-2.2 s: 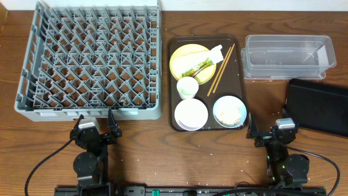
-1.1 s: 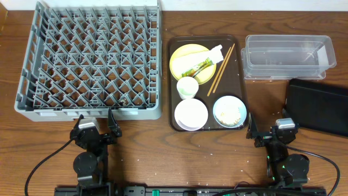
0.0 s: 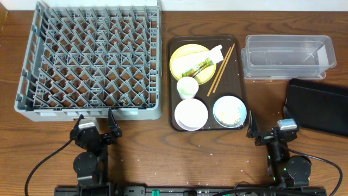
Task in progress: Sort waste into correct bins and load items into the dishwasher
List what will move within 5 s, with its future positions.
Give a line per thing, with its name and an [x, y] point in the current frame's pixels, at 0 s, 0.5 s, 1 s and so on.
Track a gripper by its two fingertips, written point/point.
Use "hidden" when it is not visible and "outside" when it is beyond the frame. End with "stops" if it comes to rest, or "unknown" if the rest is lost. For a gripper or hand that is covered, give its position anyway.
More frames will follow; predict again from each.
white paper napkin: [198, 59] [198, 59] [198, 59] [198, 59] [198, 59] [198, 59] [197, 59] [227, 47] [258, 35] hidden hidden
green snack wrapper: [197, 68] [197, 68] [197, 68] [197, 68] [197, 68] [195, 68] [192, 67] [223, 56] [255, 46] hidden hidden
robot's right gripper: [251, 111]/[282, 107] [245, 105]/[277, 95] [228, 64]/[255, 49] [193, 43]/[214, 32] [185, 50]/[205, 49] [185, 53]/[206, 63] [191, 58]/[201, 63] [199, 54]/[199, 54] [275, 28]/[275, 28] [282, 38]/[291, 54] [249, 41]/[269, 49]

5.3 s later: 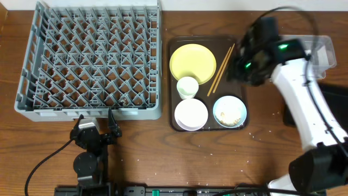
light blue bowl: [229, 112] [229, 112] [232, 112] [235, 113] [236, 114] [238, 114] [249, 109] [294, 97] [298, 106] [285, 107] [276, 99]
black plastic tray: [322, 108] [322, 108] [322, 108] [322, 108] [322, 108] [322, 108] [322, 108] [322, 108] [322, 108] [309, 108] [298, 109]
rice and food scraps: [229, 114] [229, 114] [231, 115] [235, 117] [236, 117] [238, 118] [249, 112] [295, 102] [297, 113] [284, 115] [276, 110]
robot's right gripper: [223, 77]/[239, 80] [213, 102]/[224, 103] [215, 108]/[223, 109] [217, 113]/[219, 113] [219, 114]/[220, 114] [222, 116]/[222, 116] [228, 102]/[228, 102] [285, 83]/[285, 83] [297, 94]/[297, 94] [279, 99]/[279, 99] [264, 93]/[264, 93]

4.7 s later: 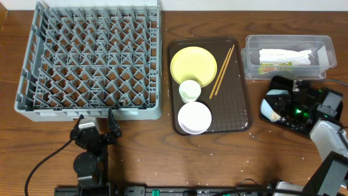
light blue bowl: [275, 105] [285, 96] [300, 88] [300, 83] [300, 81] [283, 76] [243, 68] [223, 70] [229, 89] [232, 101] [232, 103]
rice and food scraps: [275, 114] [285, 111] [298, 110] [297, 107] stops
robot's right gripper: [266, 97]/[266, 97] [279, 87]/[279, 87] [295, 82]/[295, 82] [303, 72]/[303, 72] [305, 71]/[305, 71] [285, 66]/[285, 66] [233, 58]/[233, 58] [212, 48]/[212, 48] [210, 79]/[210, 79] [216, 105]/[218, 105] [204, 76]/[217, 77]

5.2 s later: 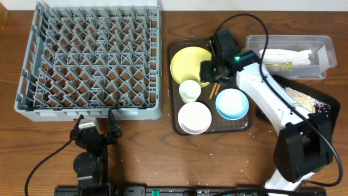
white cup: [190, 91] [194, 78] [198, 66] [198, 57] [181, 60] [170, 68] [153, 82] [150, 86] [147, 91] [149, 91] [150, 88]
yellow plate: [194, 67] [194, 64] [194, 61] stops
robot's left gripper: [82, 115]/[109, 110] [82, 115]/[109, 110] [93, 114]/[119, 112] [134, 92]/[146, 87] [146, 92]/[149, 79] [151, 93]/[152, 82] [152, 94]/[153, 83] [152, 94]/[152, 84] [151, 93]/[152, 83] [151, 91]/[152, 85] [150, 89]/[151, 82]
robot's right gripper: [200, 75]/[212, 75] [198, 87]/[199, 87] [207, 76]/[207, 76] [205, 56]/[205, 56] [184, 59]/[184, 59] [172, 65]/[172, 65] [154, 79]/[154, 79] [150, 86]/[150, 86] [149, 90]/[149, 90] [149, 90]/[149, 90] [148, 85]/[150, 84]

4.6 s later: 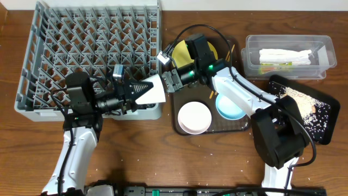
white cup: [150, 90] [150, 88] [147, 82] [145, 83] [144, 89] [143, 95] [144, 97] hidden hidden hidden hidden
pale pink bowl: [195, 118] [195, 118] [195, 118] [195, 118] [195, 118] [195, 118] [195, 118] [195, 118] [195, 112] [196, 105] [197, 98]
robot's left gripper: [151, 91]/[152, 85] [150, 89]/[151, 82] [146, 84]/[148, 77] [135, 91]/[142, 79] [122, 87]/[139, 80] [132, 93]/[149, 89] [131, 95]/[153, 91] [160, 95]/[182, 97] [175, 100]/[193, 110] [185, 108]/[187, 110] [185, 100]/[186, 100]
robot's right gripper: [149, 90]/[149, 90] [152, 81]/[154, 80] [176, 60]/[179, 60] [177, 58]/[181, 59] [180, 63]/[189, 65] [200, 53]/[218, 51] [205, 57]/[224, 55] [217, 56]/[236, 56] [233, 53]/[252, 55] stops

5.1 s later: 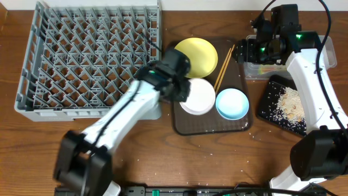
light blue bowl: [232, 104] [232, 104] [232, 104] [232, 104] [232, 104] [232, 104] [232, 104] [231, 105] [225, 108] [182, 69] [122, 10]
pale pink bowl: [197, 96] [154, 61] [124, 53] [129, 61] [141, 71] stops
robot's left gripper: [183, 92]/[184, 92] [125, 58]/[126, 57] [107, 53]/[108, 53] [124, 60]/[126, 60] [137, 63]/[146, 66] [168, 64]/[187, 67] [206, 98]/[223, 101] [218, 103]/[223, 104] [213, 107]/[214, 107] [173, 57]/[174, 57] [112, 13]/[113, 12]
robot's right gripper: [233, 54]/[252, 55] [233, 54]/[252, 55] [232, 53]/[252, 55] [232, 54]/[252, 55] [232, 54]/[252, 55] [244, 31]/[265, 33] [290, 25]/[313, 34] [289, 28]/[311, 38] [287, 31]/[310, 39] [287, 31]/[310, 39] [285, 32]/[307, 40]

